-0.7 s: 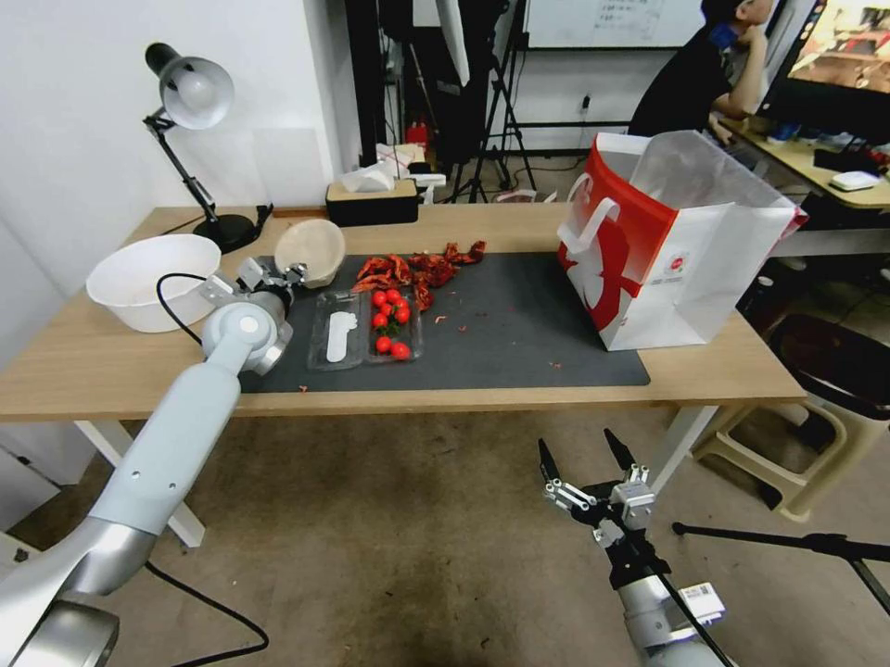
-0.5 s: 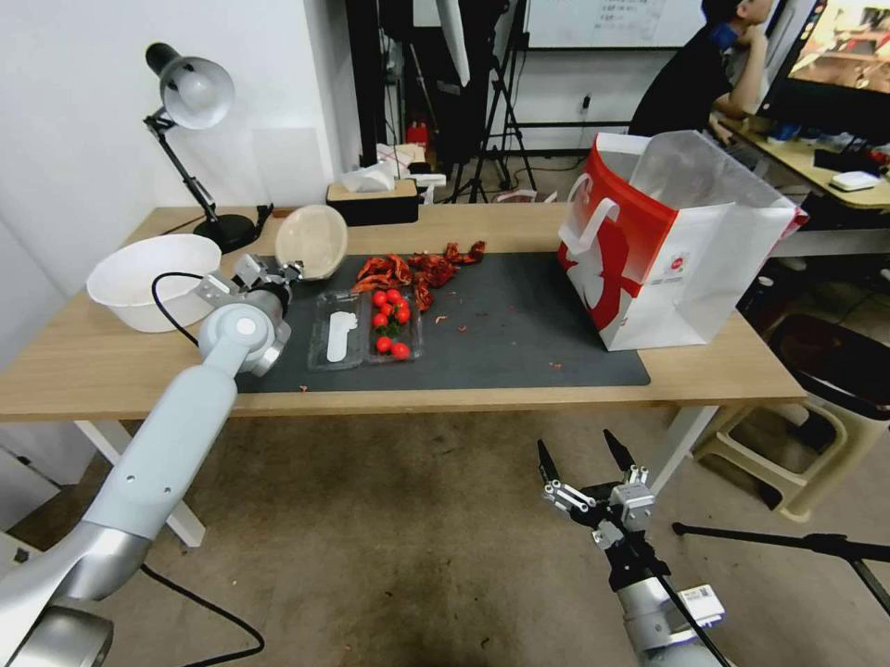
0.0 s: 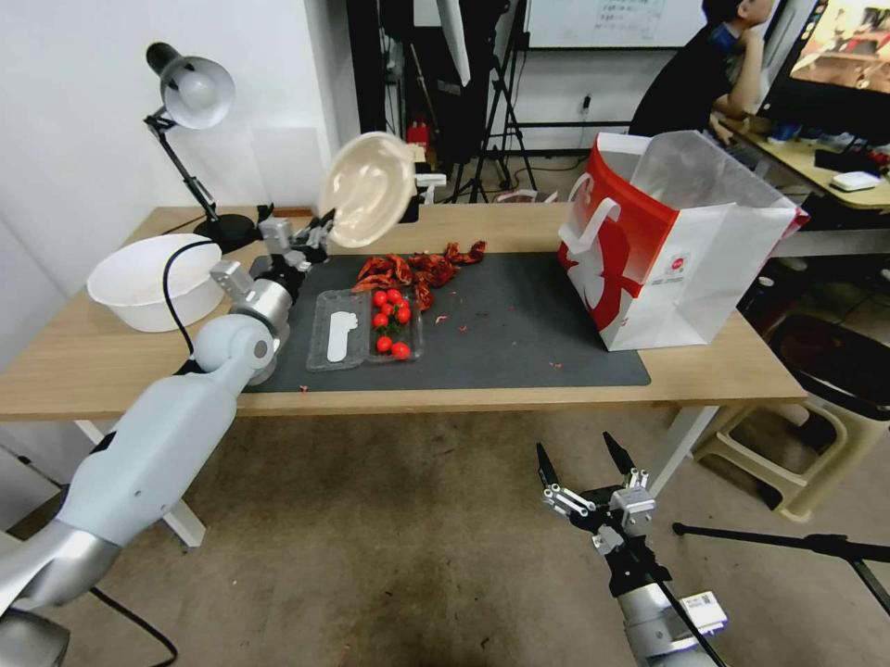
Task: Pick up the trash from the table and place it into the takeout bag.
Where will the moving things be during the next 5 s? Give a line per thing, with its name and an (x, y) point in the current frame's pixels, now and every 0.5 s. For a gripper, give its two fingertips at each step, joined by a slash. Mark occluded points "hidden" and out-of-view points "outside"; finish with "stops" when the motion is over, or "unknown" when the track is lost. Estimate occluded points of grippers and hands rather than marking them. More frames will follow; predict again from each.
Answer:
beige paper bowl: (366, 189) (477, 155) (567, 123) (637, 103) (657, 125) (677, 147) hidden hidden hidden hidden hidden
robot's left gripper: (327, 211)/(328, 211) (419, 143)/(421, 145) (550, 128)/(552, 130) (587, 82)/(589, 85) (666, 86)/(666, 89) (671, 105)/(669, 118) (644, 87)/(639, 146) (585, 76)/(608, 143) (413, 121)/(470, 143) (312, 198)/(373, 209) (236, 322)/(307, 324)

